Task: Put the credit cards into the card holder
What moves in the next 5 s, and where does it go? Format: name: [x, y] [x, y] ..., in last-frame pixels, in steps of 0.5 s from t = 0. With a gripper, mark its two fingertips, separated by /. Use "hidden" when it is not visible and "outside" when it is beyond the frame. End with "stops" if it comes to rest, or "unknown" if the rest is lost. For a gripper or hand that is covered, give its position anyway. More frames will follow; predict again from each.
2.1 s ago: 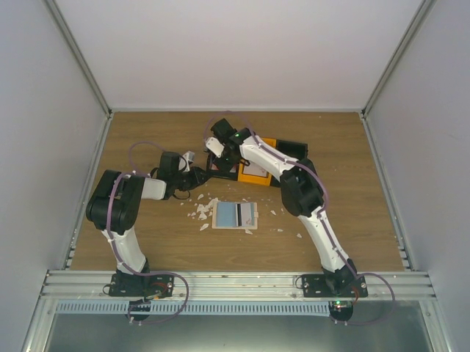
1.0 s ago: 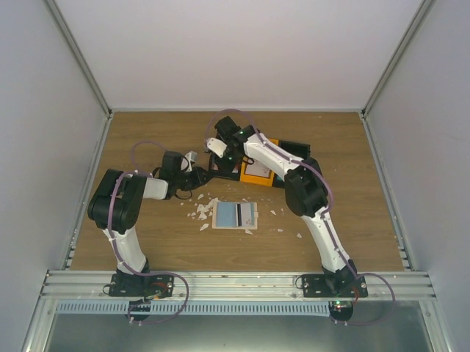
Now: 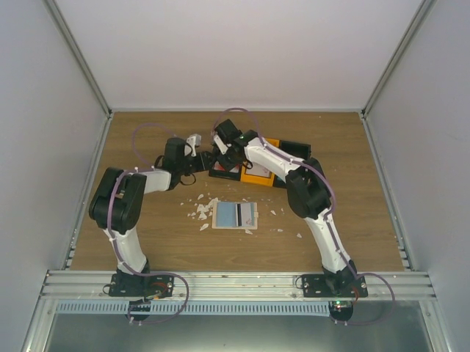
row of black and orange bins: [260, 163] [265, 169] [269, 172] [268, 172] [268, 169] [267, 166] [267, 165] [267, 164] [266, 162] stops
red and white credit card: [227, 164] [231, 163] [236, 169] stops
robot's left gripper: [210, 159]/[218, 158] [215, 159]/[218, 159] [215, 178]/[223, 177] [217, 161]/[230, 165] [229, 152]/[239, 161] [241, 163]/[245, 168] [237, 172]/[239, 177] [236, 173]/[238, 179] [236, 177]/[237, 182] [233, 168]/[238, 181] [236, 169]/[240, 180]
robot's right gripper: [225, 164]/[231, 159] [231, 153]/[239, 150] [253, 186]/[261, 185] [269, 203]/[278, 204] [278, 197]/[287, 198] [277, 192]/[285, 193] [269, 197]/[277, 197] [265, 193]/[272, 193] [262, 189]/[269, 189] stops

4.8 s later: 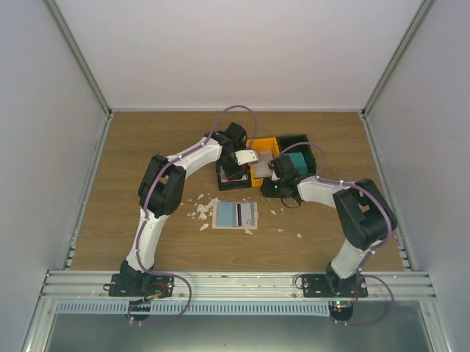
red and white credit card: [233, 169] [232, 169] [232, 169] [232, 169] [232, 169] [232, 169] [232, 169] [225, 158] [217, 148] [220, 161] [219, 165]
robot's left gripper: [236, 168]/[240, 179] [236, 170]/[240, 180] [236, 172]/[240, 180] [236, 177]/[239, 183] [238, 178]/[239, 181] [237, 178]/[239, 182] [238, 178]/[238, 179] [234, 160]/[234, 161] [212, 145]/[213, 146] [215, 158]/[215, 157] [214, 160]/[214, 160]
robot's right gripper: [261, 189]/[269, 189] [260, 187]/[267, 187] [260, 186]/[267, 187] [260, 186]/[267, 187] [260, 186]/[267, 187] [260, 186]/[267, 187] [260, 186]/[267, 187] [259, 175]/[267, 175] [242, 157]/[250, 157] [230, 162]/[233, 163] [223, 164]/[223, 164]

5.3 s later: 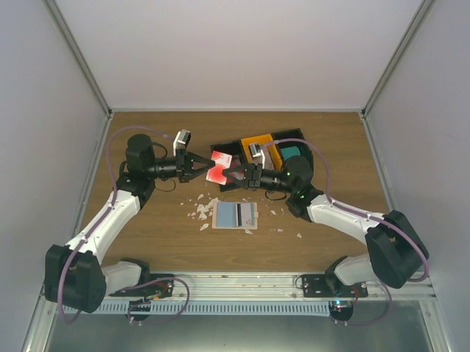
red and white credit card: [219, 167] [224, 178] [243, 215] [241, 216] [239, 211] [240, 212] [241, 212] [239, 214] [235, 214] [230, 214] [229, 214]
robot's left gripper: [214, 164]/[214, 163] [207, 171]/[212, 166] [207, 209]/[215, 206] [213, 213]/[218, 212] [212, 214]/[216, 213] [213, 216]/[216, 216] [213, 213]/[217, 213] [215, 217]/[217, 217] stops
robot's right gripper: [223, 173]/[223, 173] [229, 182]/[229, 182] [246, 219]/[246, 219] [246, 222]/[246, 222] [243, 214]/[243, 214] [243, 215]/[243, 215] [245, 215]/[245, 215] [242, 217]/[242, 217] [239, 216]/[239, 217] [233, 217]/[234, 217] [230, 217]/[230, 217]

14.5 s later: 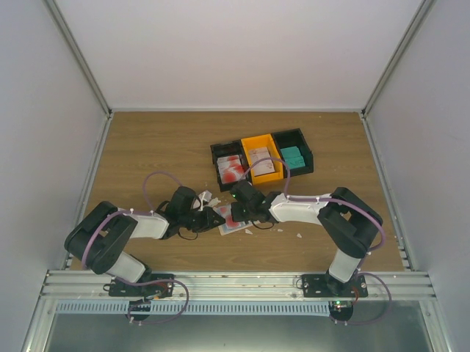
red and white credit card: [231, 217] [232, 216] [232, 216] [231, 215] [231, 214] [234, 212] [238, 213] [241, 214] stops
robot's left gripper: [223, 222]/[225, 221] [226, 219]/[228, 218] [227, 220]/[227, 220] [223, 217]/[224, 217] [226, 217]/[231, 216] [233, 215]/[239, 214] [233, 215]/[239, 214] [230, 214]/[237, 213] [217, 210]/[227, 209] [204, 186]/[225, 189] [219, 161]/[237, 167]
robot's right gripper: [237, 212]/[237, 212] [236, 212]/[236, 212] [241, 213]/[246, 213] [254, 216]/[260, 216] [255, 217]/[262, 218] [253, 213]/[262, 213] [240, 215]/[250, 214] [243, 214]/[254, 213] [253, 203]/[265, 203] [271, 187]/[284, 190] [286, 170]/[297, 175]

